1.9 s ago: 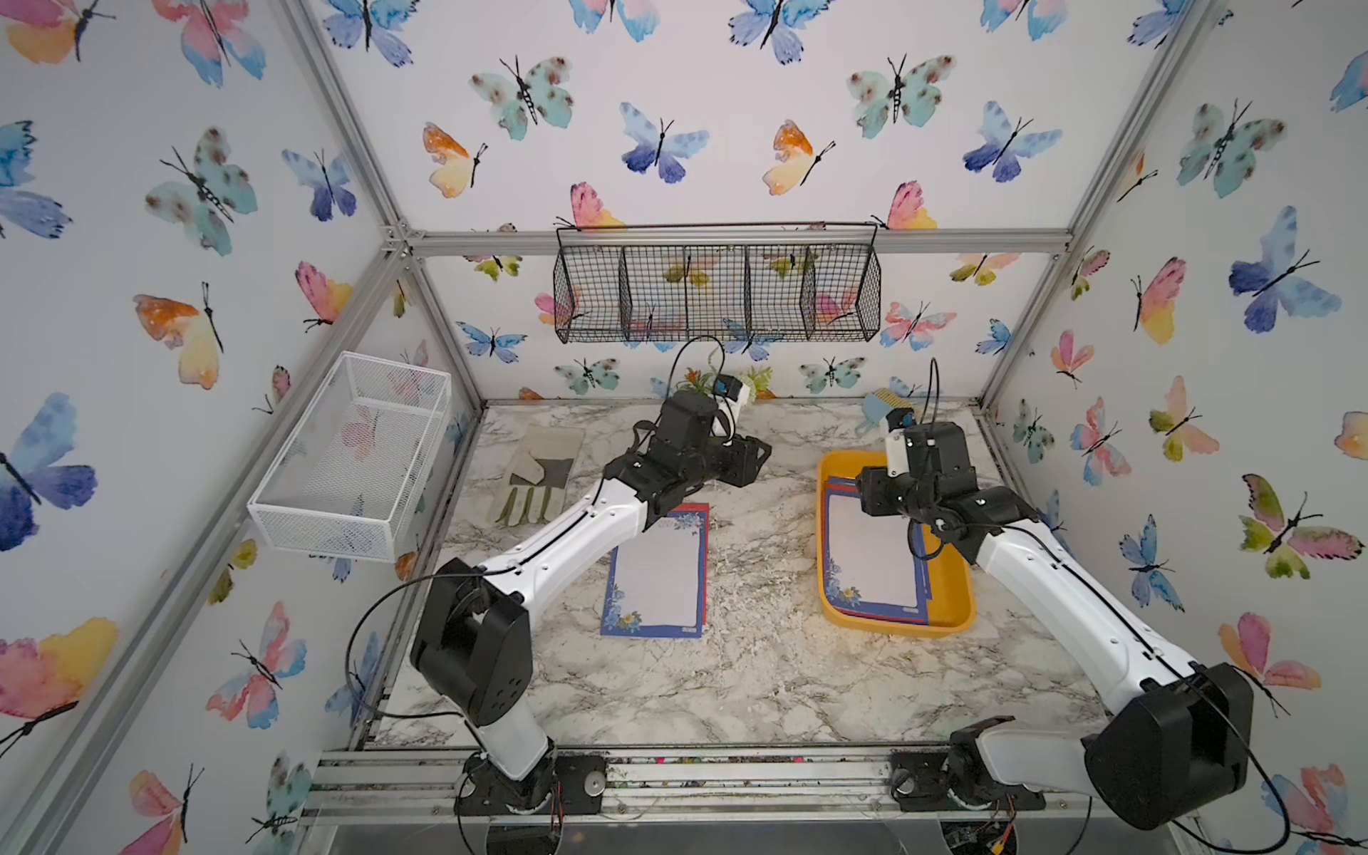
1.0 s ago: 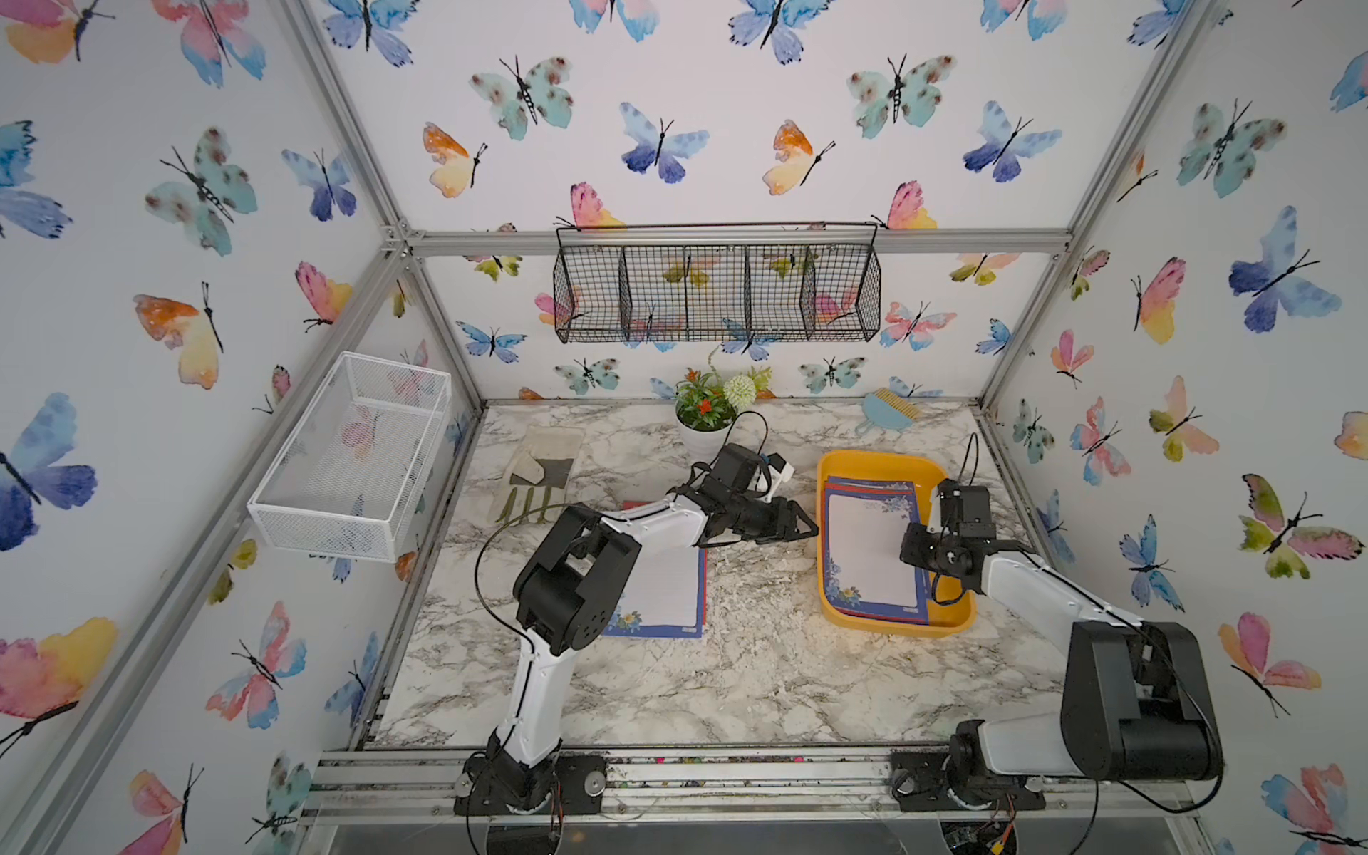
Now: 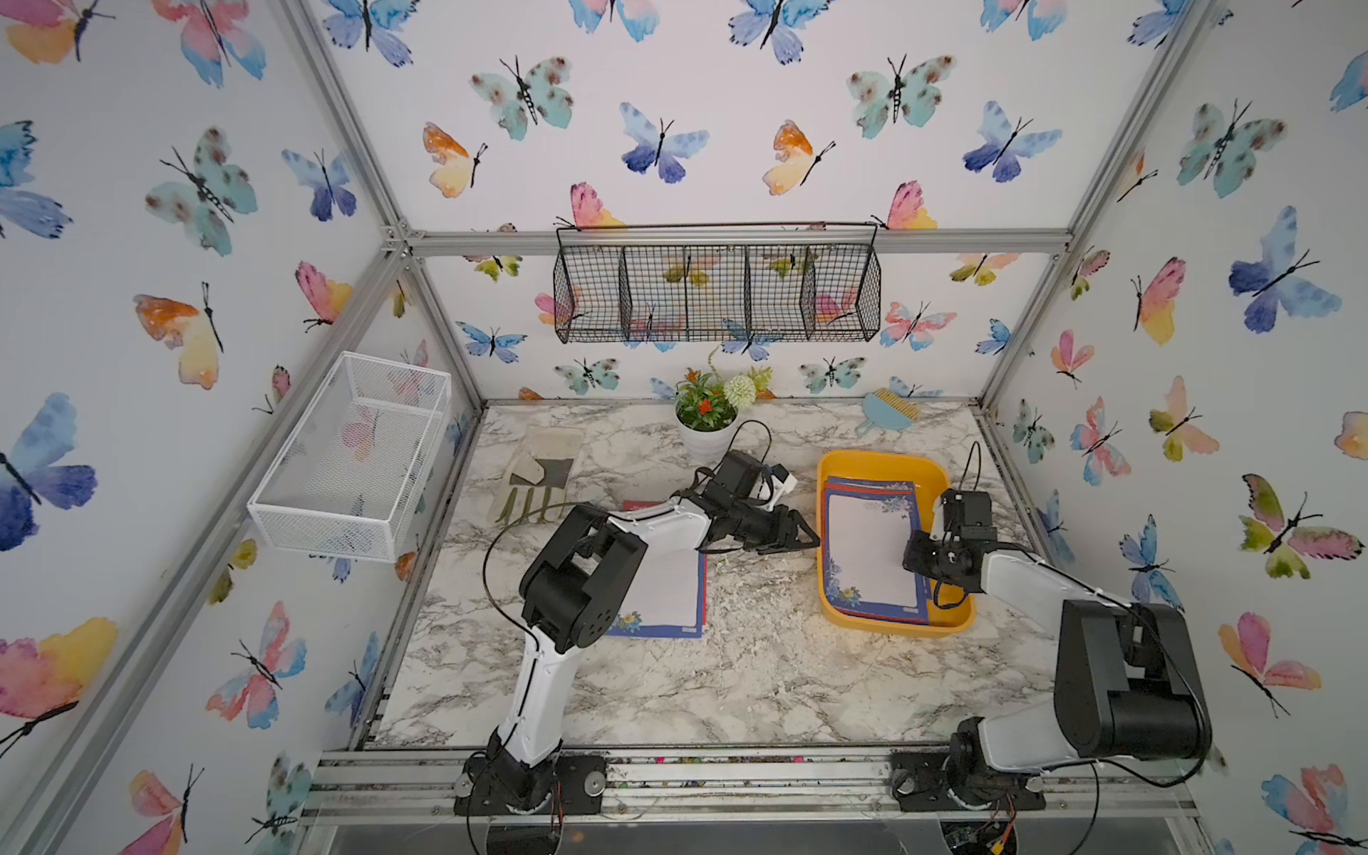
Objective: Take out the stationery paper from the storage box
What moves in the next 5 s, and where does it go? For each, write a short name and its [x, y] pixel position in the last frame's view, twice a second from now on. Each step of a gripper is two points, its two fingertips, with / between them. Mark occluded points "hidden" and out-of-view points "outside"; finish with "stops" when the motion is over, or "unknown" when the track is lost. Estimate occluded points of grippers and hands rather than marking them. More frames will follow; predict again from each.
robot's right gripper: [905, 552]/[922, 559] [901, 554]/[915, 560] [898, 557]/[908, 561] [892, 551]/[899, 554] [879, 544]/[887, 547] [858, 545]/[868, 550] [878, 540]/[906, 551] [885, 541]/[919, 553] stops

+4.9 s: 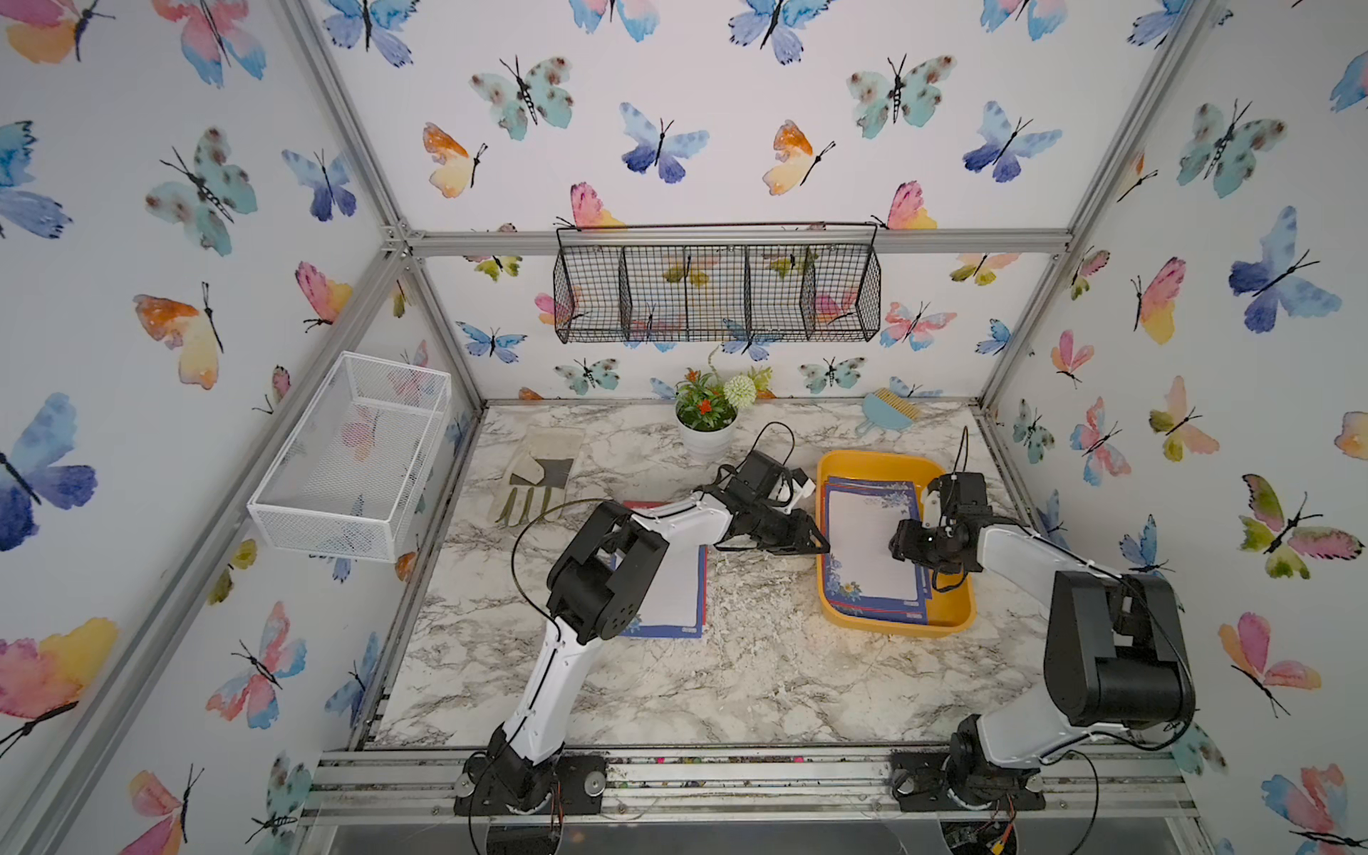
blue-bordered stationery paper: [874, 547] [865, 542] [856, 537] [853, 537] [853, 535] [851, 533] [854, 527] [861, 511] [896, 440] [868, 398] [821, 385]
robot's left gripper: [817, 550]/[828, 550] [819, 551]/[829, 550] [820, 551]/[829, 550] [821, 551]/[828, 550] [821, 551]/[828, 550] [821, 551]/[828, 550] [821, 551]/[829, 550] [811, 556]/[834, 555] [784, 492]/[808, 495] [714, 421]/[745, 436] [693, 368]/[718, 406]
robot's right gripper: [889, 544]/[916, 554] [891, 539]/[901, 543] [874, 532]/[882, 535] [865, 529]/[877, 533] [853, 526]/[869, 530] [851, 526]/[866, 530] [866, 525]/[867, 525] [876, 507]/[876, 507] [911, 440]/[911, 440] [885, 407]/[885, 407] [868, 408]/[869, 407]

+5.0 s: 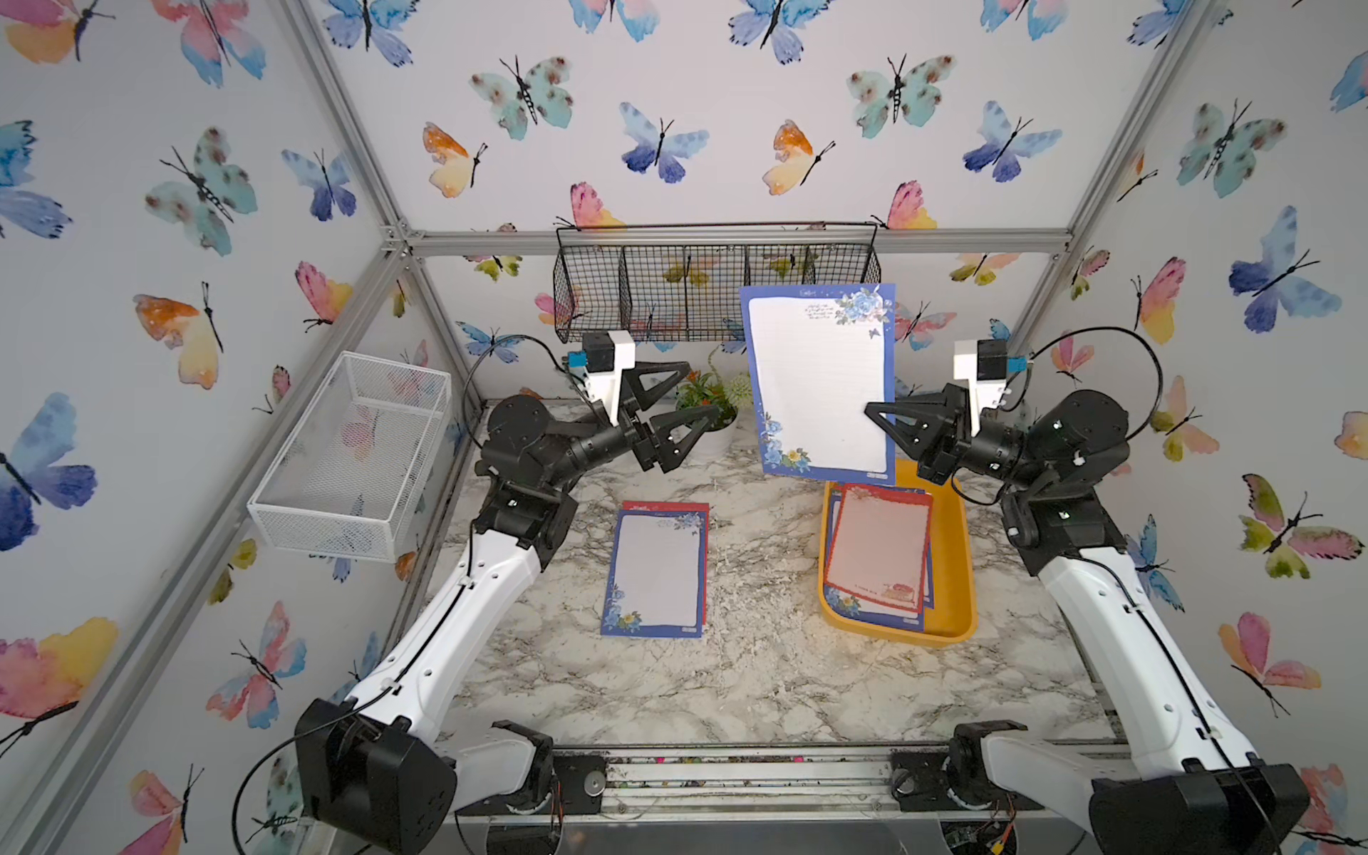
blue-bordered stationery paper: [821, 385] [817, 395] [819, 389] [808, 394] [799, 397] [775, 416] [723, 484] [684, 548] [665, 571] [659, 573] [656, 579]
robot's left gripper: [690, 368]/[716, 406] [731, 380]/[739, 404] [755, 386]/[759, 405] [758, 394]/[759, 398] [758, 400]/[758, 401] [746, 409]/[746, 409] [691, 477]/[691, 478] [663, 543]/[663, 543] [641, 559]/[642, 559] [636, 567]/[636, 567] [627, 573]/[634, 568]
robot's right gripper: [868, 408]/[868, 407] [868, 418]/[868, 417] [866, 415]/[866, 415] [858, 417]/[858, 417] [845, 422]/[845, 421] [839, 421]/[844, 405] [843, 414]/[856, 397] [838, 411]/[852, 397] stops

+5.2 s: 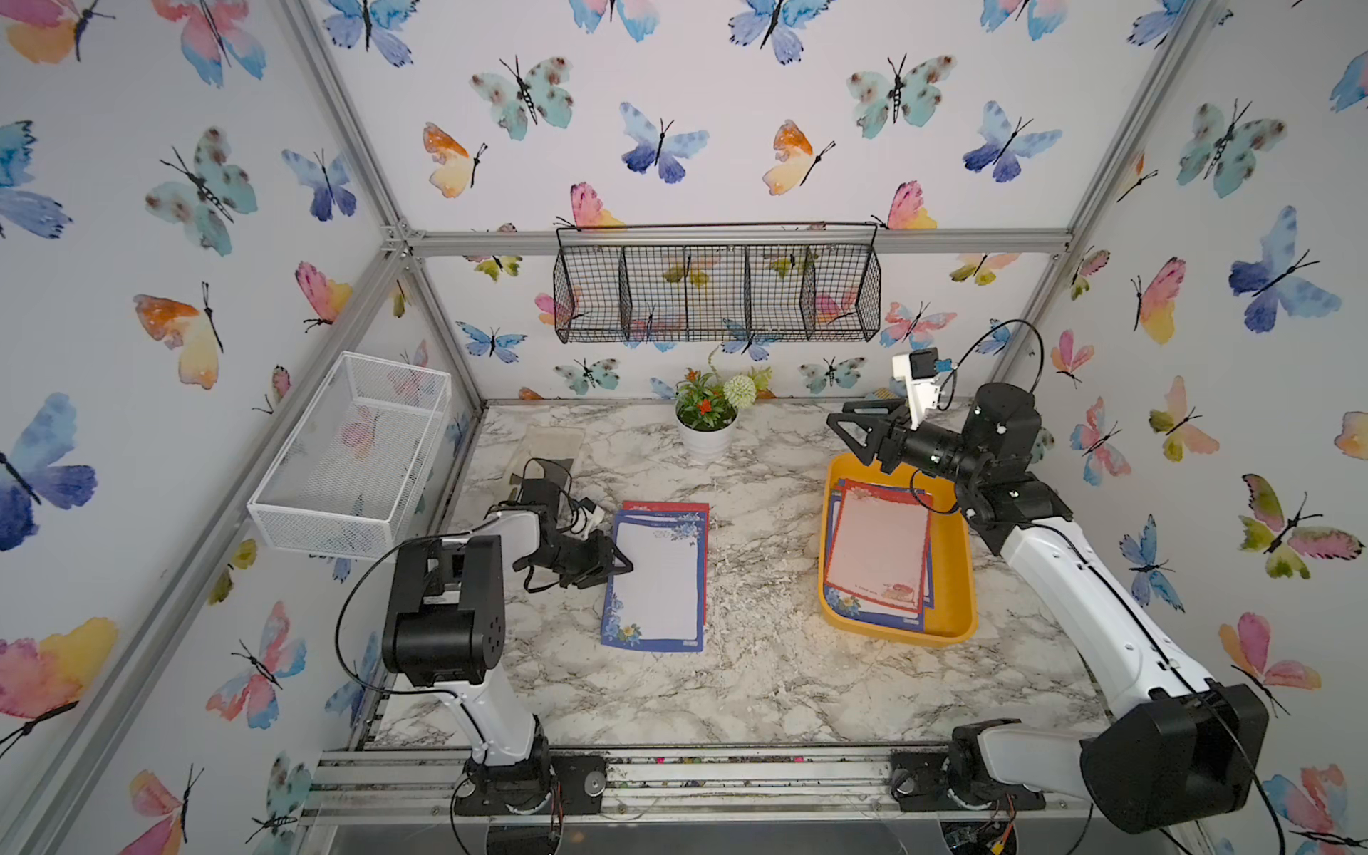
robot's left gripper: [620, 575]/[633, 567] [598, 574]/[613, 565] [590, 550]/[605, 542] [636, 454]/[655, 452] [780, 500]/[798, 505] [801, 537]/[815, 539] [805, 545]/[818, 545] [806, 547]/[819, 547] [810, 543]/[825, 543] [820, 551]/[832, 551] [823, 551]/[831, 551]
robot's right gripper: [829, 417]/[844, 407] [836, 414]/[856, 408] [851, 424]/[875, 424] [867, 453]/[895, 456] [892, 519]/[924, 525] [917, 541]/[945, 553] [904, 554]/[924, 564] [903, 554]/[911, 558] [899, 554]/[907, 558] [894, 550]/[901, 553] [878, 541]/[888, 546]

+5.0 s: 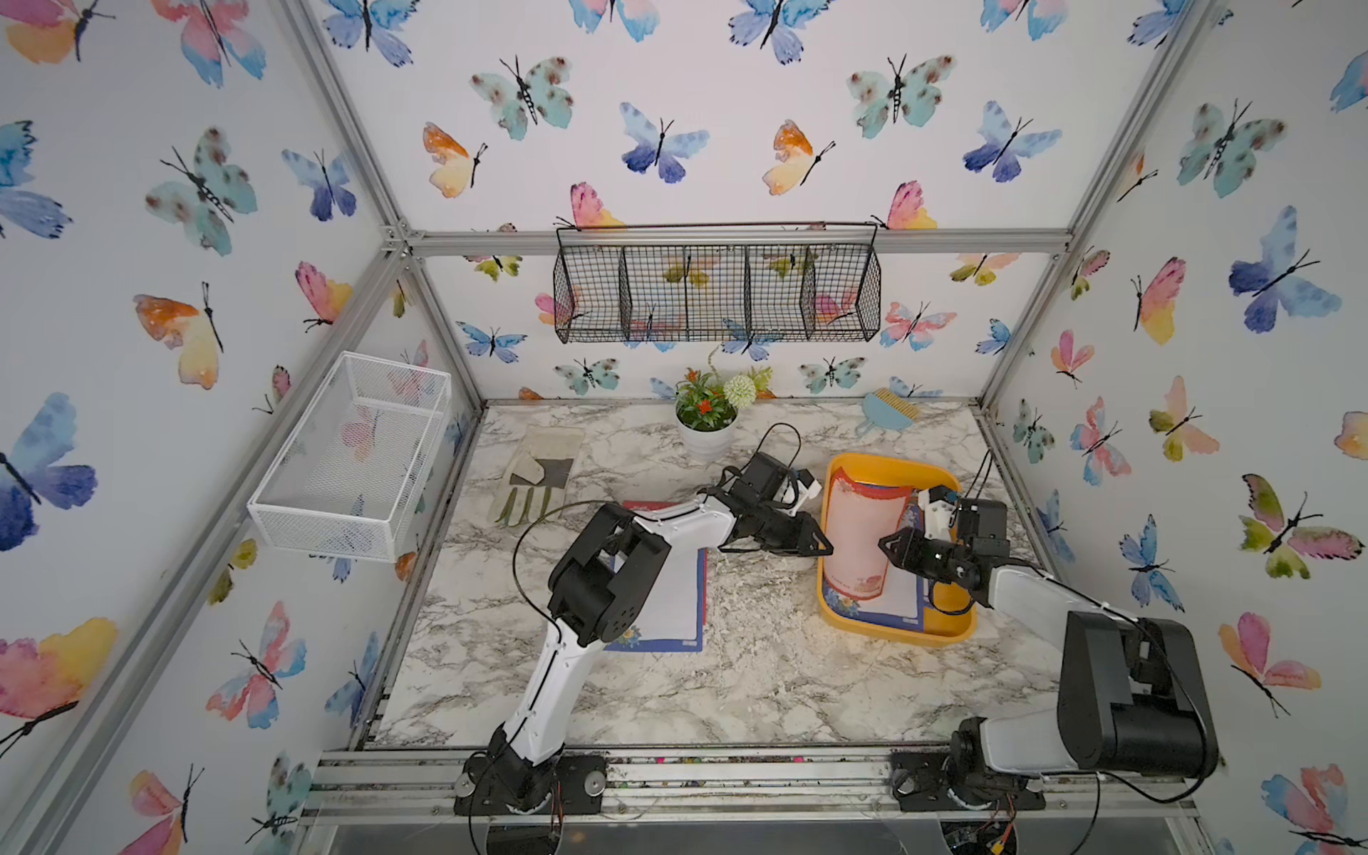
red-bordered stationery paper: [859, 539] [861, 537] [865, 526] [886, 493] [910, 437] [893, 386] [809, 374] [767, 388] [752, 395] stops
robot's left gripper: [823, 551]/[831, 551] [823, 550]/[832, 550] [817, 548]/[834, 548] [803, 530]/[824, 531] [732, 429]/[754, 435] [667, 397]/[688, 401] [684, 391]/[706, 414] [704, 402]/[712, 421] [719, 417]/[720, 421] stops
robot's right gripper: [878, 541]/[888, 546] [867, 552]/[872, 555] [877, 542]/[877, 542] [899, 514]/[899, 514] [932, 462]/[932, 462] [912, 421]/[913, 421] [832, 411]/[832, 410] [798, 422]/[798, 421] [787, 427]/[787, 427] [788, 425]/[788, 425] [785, 430]/[795, 414]

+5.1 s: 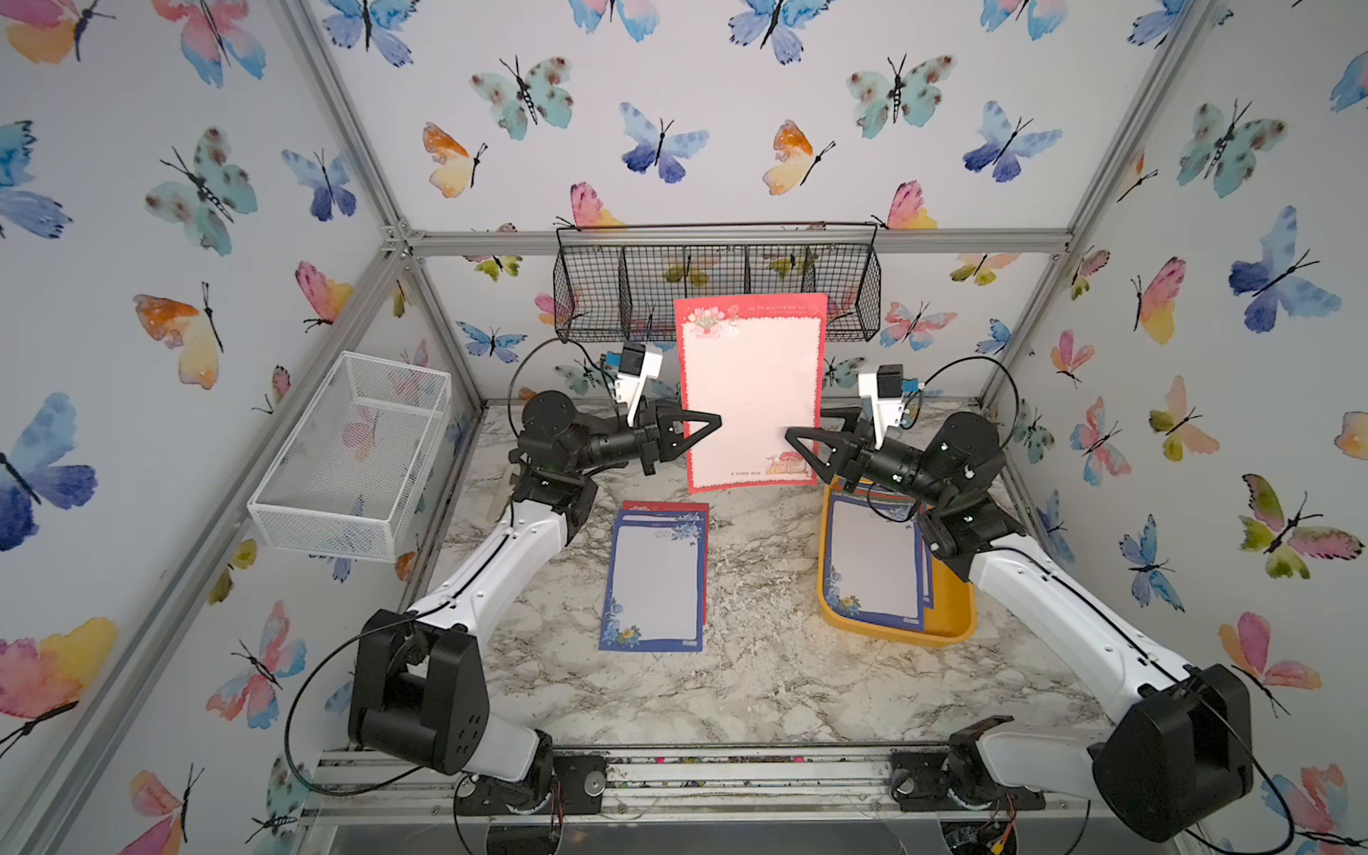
red-bordered stationery paper: [750, 393] [746, 415] [716, 472] [687, 526] [664, 567] [660, 586] stops
robot's left gripper: [719, 417]/[719, 417] [715, 437]/[715, 437] [699, 493]/[699, 493] [666, 536]/[667, 536] [646, 568]/[646, 568] [640, 587]/[640, 587] [635, 590]/[635, 590] [622, 600]/[634, 593] [612, 590]/[628, 582] [609, 597]/[626, 588] [596, 598]/[620, 586]
robot's right gripper: [786, 430]/[796, 413] [791, 428]/[806, 411] [800, 434]/[817, 414] [798, 447]/[815, 427] [794, 458]/[813, 444] [791, 463]/[810, 450] stops

